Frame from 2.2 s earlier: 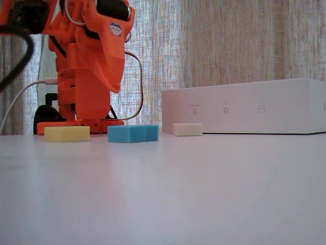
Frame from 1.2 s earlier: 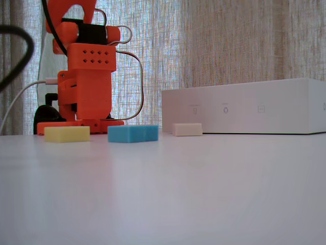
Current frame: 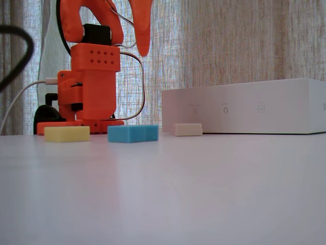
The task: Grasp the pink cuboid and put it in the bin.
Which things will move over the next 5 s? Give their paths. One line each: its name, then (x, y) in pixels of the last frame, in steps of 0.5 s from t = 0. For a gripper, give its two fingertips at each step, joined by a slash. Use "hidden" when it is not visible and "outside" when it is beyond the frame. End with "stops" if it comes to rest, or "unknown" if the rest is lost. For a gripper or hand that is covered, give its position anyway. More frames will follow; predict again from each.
pink cuboid: hidden hidden hidden (141, 131) (169, 105) (205, 73) (227, 54) hidden hidden hidden hidden
orange robot gripper: (144, 55)/(143, 56) (139, 99)/(139, 99) (137, 137)/(137, 134) (138, 135)/(138, 133) (172, 106)/(165, 110) (213, 69)/(198, 81) (238, 47)/(218, 63) outside outside (101, 84)/(99, 86) (102, 87)/(100, 89)

